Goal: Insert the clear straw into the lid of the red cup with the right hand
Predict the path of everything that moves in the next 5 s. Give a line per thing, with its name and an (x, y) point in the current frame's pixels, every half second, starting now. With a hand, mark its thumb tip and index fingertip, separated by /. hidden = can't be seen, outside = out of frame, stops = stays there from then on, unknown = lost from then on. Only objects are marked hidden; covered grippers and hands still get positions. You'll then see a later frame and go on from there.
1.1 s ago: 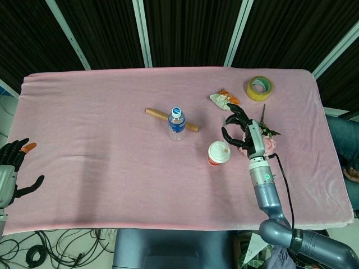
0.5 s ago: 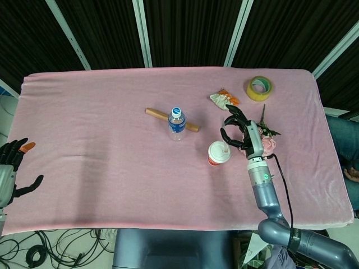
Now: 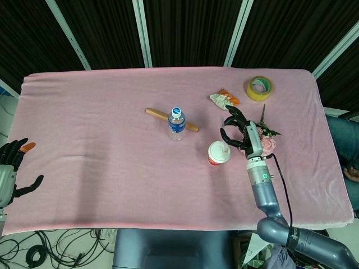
clear straw: (224, 134) (224, 134) (224, 134) (226, 135) (227, 136) (228, 137) (230, 139) (229, 141) (227, 143) (226, 145) (225, 146)
right robot hand: (222, 128)/(224, 125) (222, 129)/(225, 125) (222, 128)/(225, 124) (223, 129)/(227, 125) (225, 131)/(228, 127) (226, 133)/(230, 129) (229, 135)/(232, 131) (229, 138)/(232, 134) (226, 140)/(229, 137) (224, 143)/(228, 139) (223, 145)/(227, 142)

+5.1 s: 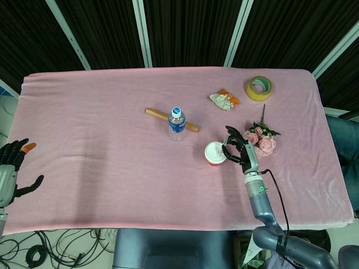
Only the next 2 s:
right robot hand: (223, 145)/(227, 142) (223, 148)/(226, 145) (223, 150)/(222, 144) (224, 149)/(224, 143) (237, 152)/(241, 140)

